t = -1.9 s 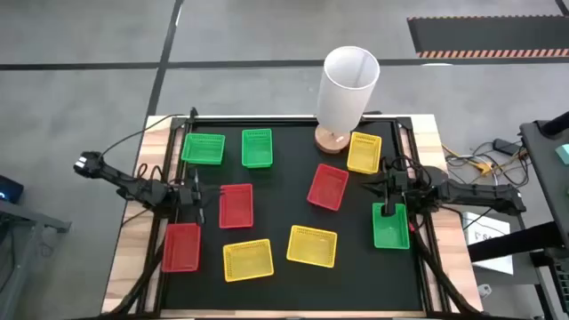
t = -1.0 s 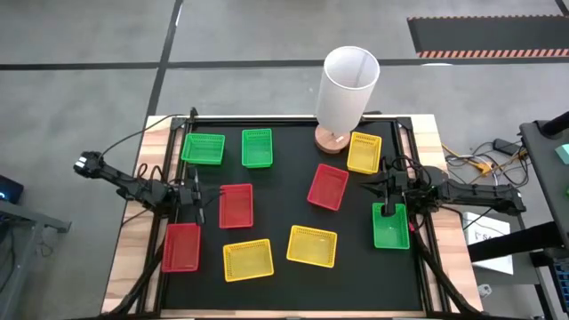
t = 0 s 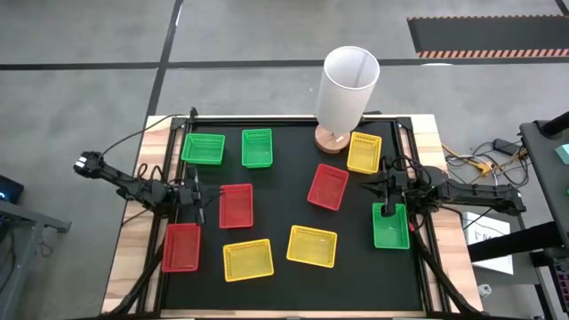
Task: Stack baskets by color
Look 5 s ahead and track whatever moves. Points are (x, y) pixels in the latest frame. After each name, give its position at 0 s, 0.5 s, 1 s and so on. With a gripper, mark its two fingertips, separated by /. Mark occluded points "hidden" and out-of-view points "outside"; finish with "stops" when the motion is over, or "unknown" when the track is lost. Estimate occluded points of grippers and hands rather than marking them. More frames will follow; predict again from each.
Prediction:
red basket: (328, 187) (328, 187) (328, 187) (328, 187) (328, 187) (328, 187) (328, 187) (328, 187) (325, 188) (321, 189) (312, 187)
left gripper: (224, 190)/(224, 193) (224, 190)/(224, 193) (218, 182)/(219, 185) (215, 174)/(216, 177) (211, 170)/(212, 173) (204, 171)/(205, 174) (197, 168)/(198, 171) (191, 164)/(192, 168) stops
right gripper: (359, 183)/(359, 186) (359, 183)/(359, 186) (358, 179)/(358, 181) (359, 174)/(359, 177) (350, 171)/(347, 180) (324, 168)/(314, 194) (321, 178)/(312, 201) (325, 190)/(317, 207) (324, 195)/(318, 207) (322, 199)/(318, 206) (314, 200)/(313, 203)

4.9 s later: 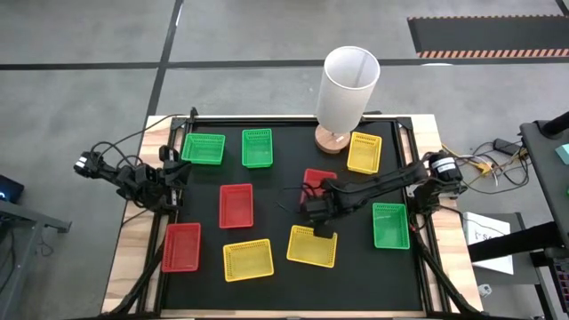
red basket: (318, 190) (285, 177) (249, 175) (238, 189) (238, 196) (238, 201) (239, 204) stops
left gripper: (191, 164)/(192, 168) (191, 164)/(192, 168) (191, 164)/(192, 168) (191, 164)/(192, 168) (191, 164)/(192, 168) (192, 164)/(193, 167) (205, 159)/(206, 162) (225, 170)/(226, 172) (244, 181)/(244, 185) (242, 183)/(241, 187) (239, 185)/(238, 189)
right gripper: (320, 202)/(318, 205) (290, 192)/(289, 195) (259, 191)/(258, 194) (245, 206)/(244, 209) (244, 212)/(243, 217) (246, 213)/(245, 222) (258, 214)/(257, 227) (293, 220)/(293, 232) (311, 220)/(316, 232) stops

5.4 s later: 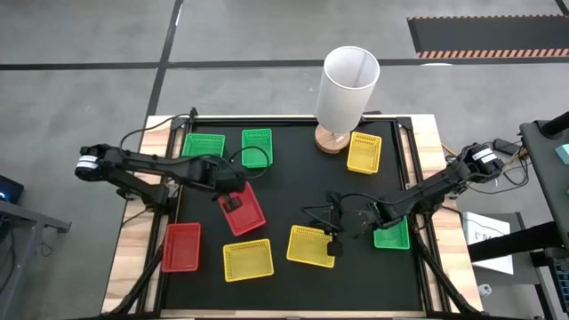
green basket: (257, 148) (257, 148) (257, 148) (257, 148) (257, 148) (257, 148) (257, 148) (258, 147) (260, 141) (242, 132) (210, 132)
left gripper: (236, 188)/(236, 191) (235, 192)/(234, 196) (233, 197)/(232, 201) (231, 197)/(230, 201) (233, 191)/(232, 195) (239, 175)/(236, 180) (248, 159)/(240, 166) (250, 158)/(244, 163) (250, 152)/(248, 154) (236, 142)/(234, 145) (211, 142)/(210, 146)

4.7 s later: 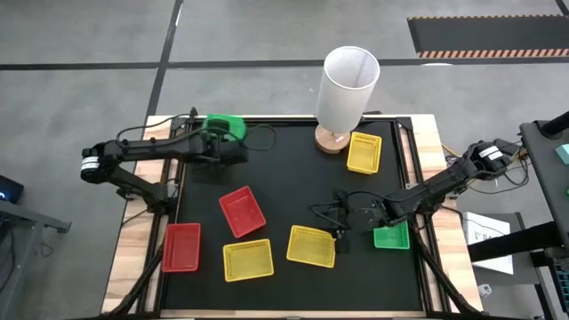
green basket: (223, 130) (202, 134) (201, 139) (202, 141) (204, 144) stops
left gripper: (222, 140)/(220, 143) (204, 144)/(203, 148) (202, 148)/(201, 151) (202, 151)/(201, 155) (204, 153)/(203, 156) (206, 151)/(203, 161) (220, 153)/(218, 164) (244, 157)/(245, 166) (256, 155)/(258, 164) (259, 152)/(262, 161) (260, 152)/(262, 161)

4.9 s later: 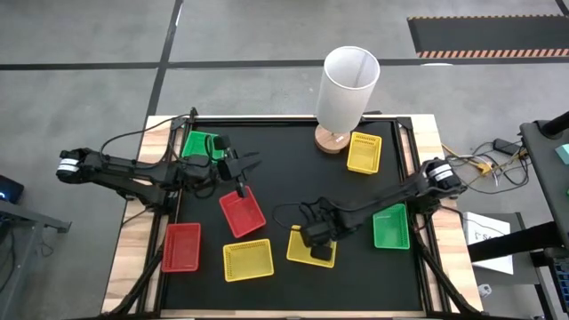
yellow basket: (312, 246) (312, 246) (311, 244) (312, 230) (336, 205) (358, 184) (369, 168) (374, 154) (370, 149) (366, 148) (365, 150)
right gripper: (313, 224)/(311, 237) (313, 227)/(312, 235) (313, 227)/(312, 232) (319, 216)/(317, 220) (347, 196)/(344, 199) (371, 179)/(367, 181) (383, 167)/(379, 167) (389, 156)/(385, 156) (385, 151)/(381, 151) (381, 149)/(377, 149) (381, 150)/(375, 150)

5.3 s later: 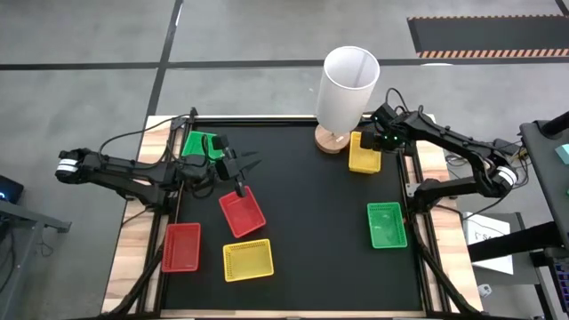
left gripper: (259, 151)/(261, 160) (259, 153)/(261, 162) (259, 165)/(260, 174) (255, 191)/(252, 201) (239, 229)/(232, 236) (218, 246)/(210, 252) (203, 255)/(194, 260) (198, 258)/(189, 264) (193, 261)/(184, 268) (189, 263)/(182, 271) (186, 264)/(182, 269)
right gripper: (384, 150)/(373, 149) (385, 141)/(374, 143) (372, 138)/(362, 149) (347, 171)/(341, 183) (333, 179)/(328, 190) (321, 190)/(319, 204) (315, 197)/(315, 214) (314, 199)/(314, 216) (314, 201)/(314, 218) (314, 203)/(314, 219) (314, 206)/(314, 220)

